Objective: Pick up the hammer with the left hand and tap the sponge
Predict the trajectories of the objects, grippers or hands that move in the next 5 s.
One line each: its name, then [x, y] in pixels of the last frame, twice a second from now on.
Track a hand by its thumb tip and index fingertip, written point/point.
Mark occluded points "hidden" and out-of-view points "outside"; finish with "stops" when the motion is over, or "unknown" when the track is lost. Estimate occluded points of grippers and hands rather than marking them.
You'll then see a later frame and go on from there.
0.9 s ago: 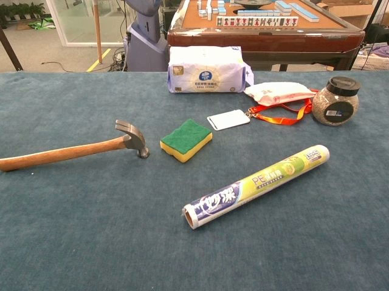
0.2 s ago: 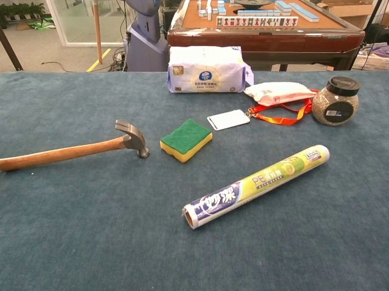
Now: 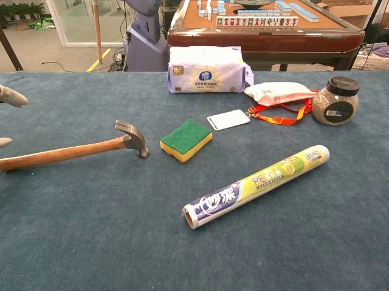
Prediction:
claw hammer with wooden handle: [78, 149] [78, 149] [78, 149] [78, 149] [78, 150] [78, 150] [78, 149] [77, 142] [80, 124] [92, 92] [112, 70]
left robot hand: [12, 140]/[27, 102] [56, 152]/[69, 122] [77, 158]/[86, 136] [90, 158]/[96, 140] [100, 158]/[104, 144] [101, 153]/[103, 144] [99, 151]/[100, 142] [100, 144]/[99, 134] [105, 127]/[107, 119] [118, 94]/[122, 85] [136, 77]/[143, 66]

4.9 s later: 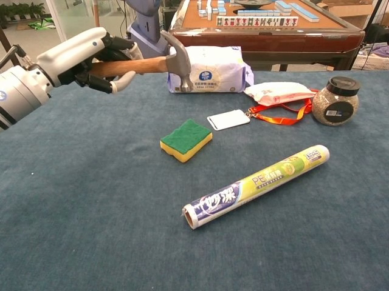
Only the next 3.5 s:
claw hammer with wooden handle: [109, 67] [124, 83] [126, 107] [122, 90] [125, 107] [109, 79] [92, 102] [103, 120]
left robot hand: [134, 73]/[140, 62] [146, 92]/[154, 81] [150, 117]/[156, 108] [146, 98]/[152, 89] [149, 118]/[155, 109] [135, 87]/[139, 76] [120, 109]/[123, 99] [111, 121]/[125, 77]

